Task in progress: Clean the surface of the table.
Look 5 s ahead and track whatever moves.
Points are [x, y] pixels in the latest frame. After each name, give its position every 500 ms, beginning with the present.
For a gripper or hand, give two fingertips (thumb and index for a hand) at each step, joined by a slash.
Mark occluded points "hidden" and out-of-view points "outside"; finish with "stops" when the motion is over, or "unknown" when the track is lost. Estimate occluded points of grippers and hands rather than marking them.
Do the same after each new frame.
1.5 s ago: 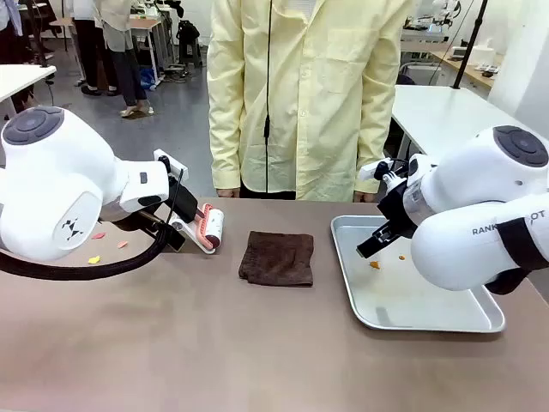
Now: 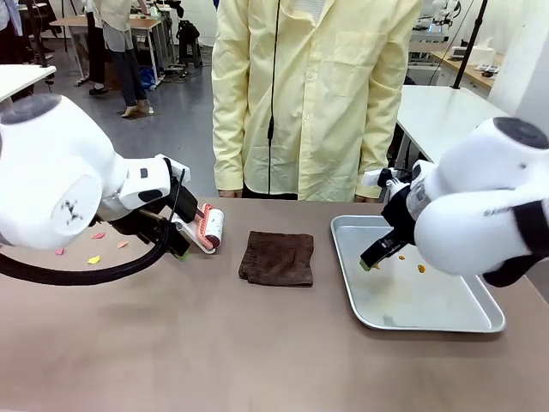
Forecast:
robot's left gripper: [186, 260]/[154, 245] [166, 216]/[138, 235] [11, 144]/[11, 187] outside outside outside outside outside outside [98, 160]/[80, 194] [143, 182]/[119, 210]
robot's right gripper: [394, 253]/[364, 267] [429, 258]/[405, 233] [532, 214]/[542, 165] outside outside outside outside outside [522, 236]/[526, 195] [394, 230]/[373, 197] [325, 254]/[295, 230]

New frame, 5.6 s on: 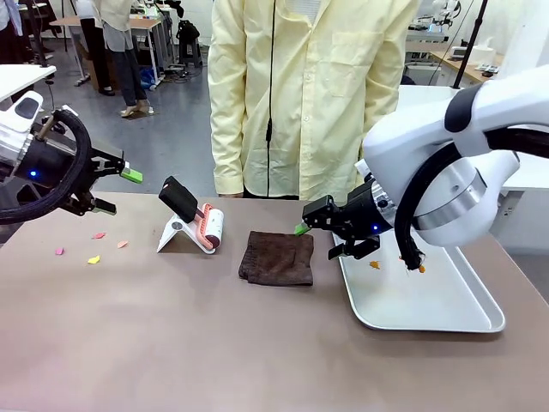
pink lint roller with black handle: [194, 213] [194, 213] [194, 213] [194, 213] [194, 213] [194, 213] [194, 214] [196, 215] [197, 214] [176, 212] [121, 212]
brown cloth: [277, 258] [277, 258] [277, 258] [277, 258] [277, 258] [277, 258] [277, 258] [276, 258] [275, 258] [298, 253] [357, 241]
robot's left gripper: [142, 182]/[119, 210] [155, 168]/[132, 195] [178, 165]/[156, 190] [179, 178]/[154, 200] [182, 183]/[157, 205] [183, 185]/[162, 204] [183, 189]/[168, 203] [182, 196]/[176, 201] [181, 196]/[176, 201] [185, 180]/[179, 186] [153, 167]/[149, 175]
robot's right gripper: [327, 257]/[297, 233] [321, 252]/[291, 230] [310, 251]/[280, 231] [312, 255]/[282, 234] [317, 258]/[285, 241] [314, 259]/[282, 242] [298, 258]/[293, 255] [300, 260]/[290, 254] [295, 258]/[293, 257] [289, 236]/[288, 235] [313, 219]/[312, 216]

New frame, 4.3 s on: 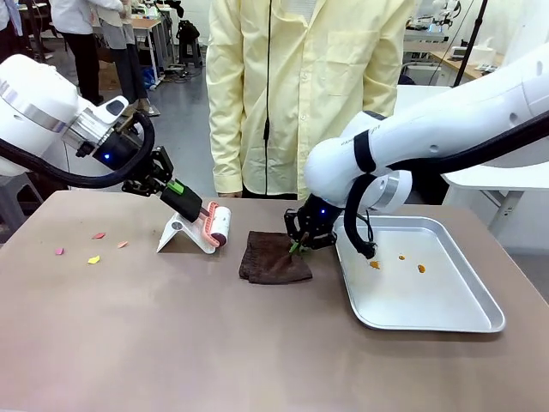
pink lint roller with black handle: [198, 212] [143, 212] [88, 212] [33, 212] [26, 214] [31, 225] [36, 232] stops
brown cloth: [274, 257] [333, 246] [392, 234] [451, 222] [519, 285] [545, 310] stops
hand on the right: outside outside outside [355, 214]/[361, 224] [355, 213]/[361, 223] [353, 212]/[359, 223] [353, 209]/[361, 218] [355, 205]/[364, 211] [365, 179]/[374, 193] [377, 167]/[405, 189] [373, 168]/[399, 190]
robot's left gripper: [183, 192]/[177, 197] [176, 169]/[171, 176] [93, 164]/[92, 173] outside outside outside stops
robot's right gripper: [294, 252]/[292, 250] [294, 213]/[293, 211] [350, 244]/[349, 241] [461, 193]/[462, 190] outside outside outside stops

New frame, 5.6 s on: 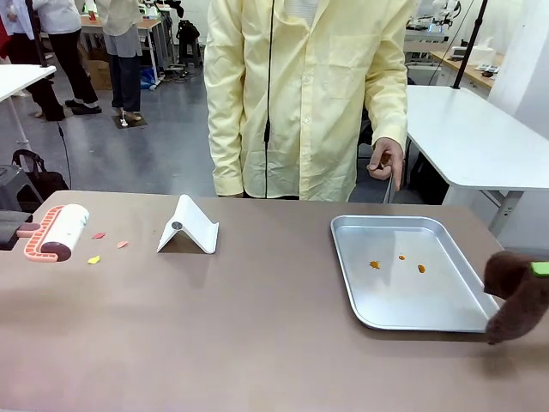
brown cloth: [518, 294] [474, 262] [455, 266] [443, 267] [429, 266] [414, 265] [401, 266] [387, 275] [391, 283] [415, 286] [448, 282]
hand on the right: [371, 168]/[397, 191] [365, 169]/[393, 191] [364, 170]/[391, 192] [360, 170]/[386, 192] [350, 181]/[368, 198] [340, 192]/[350, 204] [332, 202]/[337, 209] [335, 205]/[338, 214] [339, 210]/[343, 219] [351, 215]/[355, 223] [360, 216]/[365, 225]
robot's right gripper: [529, 271]/[530, 269] [481, 243]/[480, 242] [457, 246]/[456, 245] [433, 247]/[432, 247] [416, 257]/[415, 256] [402, 253]/[401, 252] [376, 255]/[375, 255] [359, 268]/[358, 268] [367, 278]/[366, 278] [397, 278]/[396, 278] [431, 255]/[431, 254]

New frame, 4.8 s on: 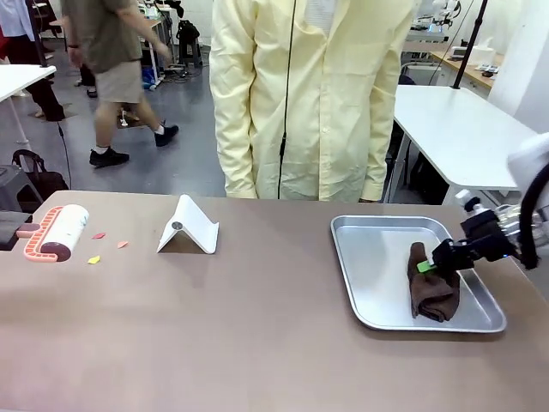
pink lint roller with black handle: [34, 232] [34, 232] [34, 232] [34, 232] [34, 232] [34, 232] [27, 234] [16, 237] [4, 240] [10, 244] [22, 247]
brown cloth: [433, 284] [470, 278] [506, 272] [519, 269] [516, 268] stops
robot's right gripper: [419, 270]/[418, 270] [455, 234]/[456, 232] [518, 232]/[520, 230] [527, 240]/[529, 238] stops

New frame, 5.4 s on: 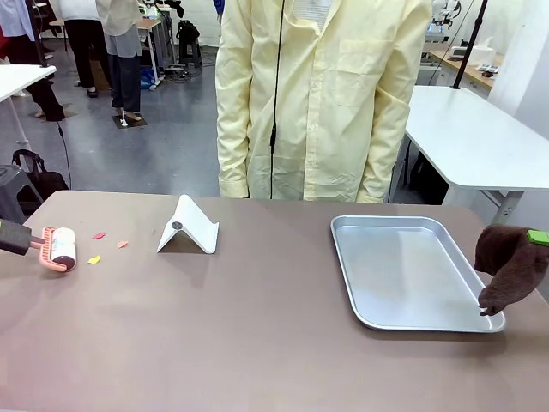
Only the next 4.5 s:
pink lint roller with black handle: [36, 243] [58, 238] [80, 233] [90, 228] [94, 224] [72, 202] [37, 212] [17, 227] [13, 233] [31, 246]
red paper scrap: [99, 235] hidden hidden hidden [134, 214] [119, 185] [81, 187] [57, 197] [51, 203] [60, 223]
robot's left gripper: outside [26, 221]/[21, 228] [56, 216]/[51, 223] [78, 215]/[73, 222] [78, 212]/[73, 218] [42, 176]/[40, 184] outside outside outside outside

